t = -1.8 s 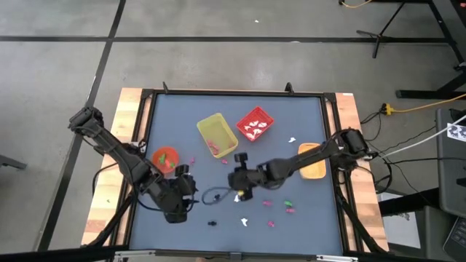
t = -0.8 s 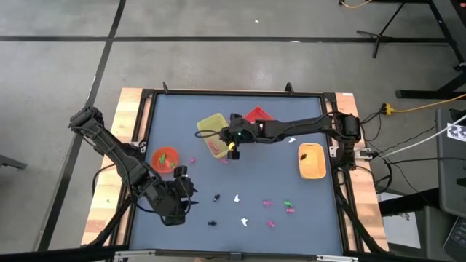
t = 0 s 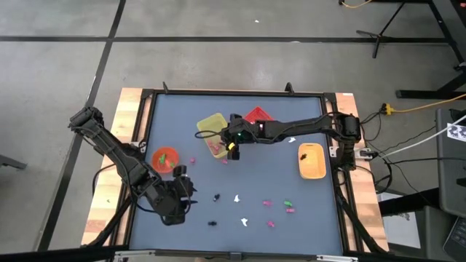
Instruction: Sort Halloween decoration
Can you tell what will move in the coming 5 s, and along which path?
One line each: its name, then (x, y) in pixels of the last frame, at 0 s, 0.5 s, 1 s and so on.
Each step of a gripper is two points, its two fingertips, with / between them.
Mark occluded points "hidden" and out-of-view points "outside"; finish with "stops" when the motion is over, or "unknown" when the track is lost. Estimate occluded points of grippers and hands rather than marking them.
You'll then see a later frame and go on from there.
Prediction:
robot's left gripper: (198, 194)/(197, 203) (186, 177)/(188, 186) (178, 176)/(179, 184) (180, 177)/(182, 184) (180, 178)/(181, 185) (180, 179)/(181, 184) (180, 180)/(180, 183) (180, 180)/(180, 182) (182, 184)/(182, 185) (192, 181)/(193, 182) (224, 161)/(225, 162)
robot's right gripper: (220, 142)/(221, 132) (221, 147)/(222, 137) (223, 160)/(223, 149) (223, 179)/(221, 168) (225, 190)/(222, 179) (224, 190)/(222, 178) (224, 190)/(222, 178) (224, 190)/(222, 178) (224, 189)/(222, 178) (229, 191)/(226, 180) (253, 191)/(249, 179)

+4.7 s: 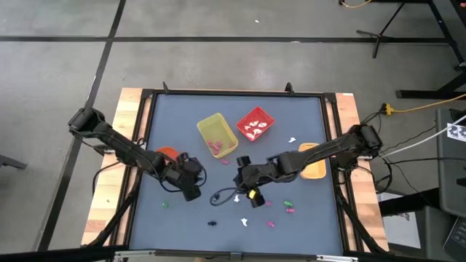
white ghost figure: hidden (231, 149) (246, 126) (256, 120) (254, 122) stops
robot's left gripper: (202, 177)/(203, 179) (235, 148)/(236, 150) (248, 123)/(249, 124) (258, 115)/(260, 118) stops
robot's right gripper: (237, 192)/(233, 181) (265, 189)/(262, 177) (274, 185)/(271, 173) (273, 188)/(270, 176) (271, 195)/(268, 183) (268, 203)/(267, 191) (270, 212)/(268, 200) (267, 209)/(266, 198) (267, 208)/(267, 199) (267, 205)/(267, 203) (266, 206)/(266, 204)

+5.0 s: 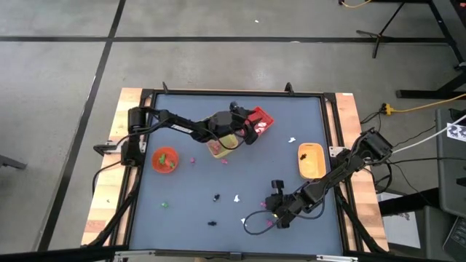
pink toy figure: (264, 205) (256, 199) (240, 175) (234, 150) (229, 137) (228, 140) (226, 145) stops
robot's left gripper: (259, 112)/(262, 118) (254, 126)/(256, 135) (233, 155)/(233, 165) (224, 176)/(224, 186) (223, 177)/(223, 187) (220, 177)/(220, 186) (218, 188)/(218, 197) (217, 195)/(219, 203) (216, 196)/(218, 203) stops
robot's right gripper: (266, 206)/(266, 204) (258, 201)/(258, 199) (241, 177)/(241, 175) (232, 147)/(232, 145) (229, 141)/(229, 139) (229, 141)/(230, 140) (229, 142)/(230, 139) stops

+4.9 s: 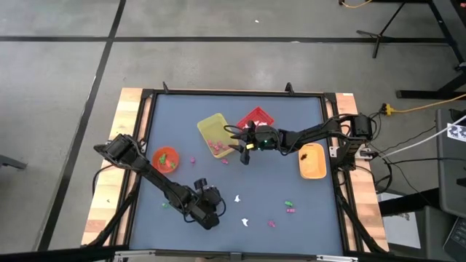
black toy figure: hidden hidden hidden (226, 196) (232, 197) (238, 198) (239, 196) (239, 195) (240, 194) (249, 195) hidden
robot's left gripper: (216, 198)/(218, 203) (216, 199)/(217, 202) (219, 200)/(220, 202) (226, 199)/(226, 201) (236, 201)/(236, 204) (237, 199)/(238, 202) (239, 195)/(240, 198) (239, 196)/(240, 199) (239, 195)/(240, 199) (238, 196)/(240, 204) (238, 196)/(240, 204)
robot's right gripper: (229, 145)/(231, 137) (229, 147)/(230, 139) (234, 180)/(231, 172) (237, 197)/(233, 189) (239, 200)/(235, 192) (241, 201)/(237, 193) (241, 200)/(237, 192) (240, 197)/(239, 195) (240, 197)/(239, 195) (248, 197)/(247, 195) (279, 183)/(279, 181)

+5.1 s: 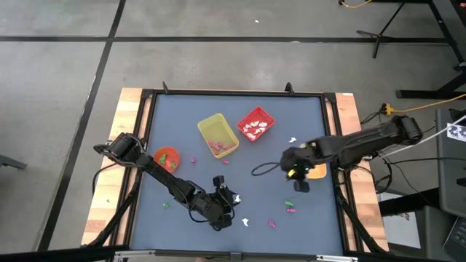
robot's right gripper: (287, 180)/(287, 178) (308, 165)/(309, 164) (309, 165)/(309, 163) (309, 167)/(310, 159) (309, 168)/(310, 158) (309, 168)/(310, 159) (287, 157)/(288, 147) (289, 138)/(291, 129) (291, 142)/(291, 134) stops

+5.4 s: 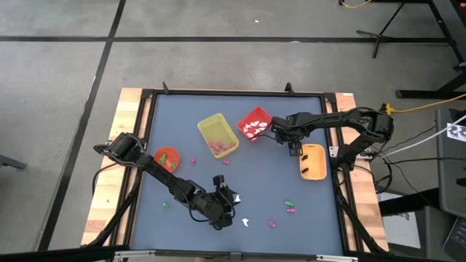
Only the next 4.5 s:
robot's right gripper: (293, 143)/(292, 135) (292, 142)/(292, 136) (292, 142)/(292, 137) (292, 140)/(292, 135) (294, 139)/(295, 135) (294, 140)/(294, 135) (294, 139)/(294, 137) (294, 140)/(294, 137) (290, 136)/(290, 134) (266, 120)/(267, 118)

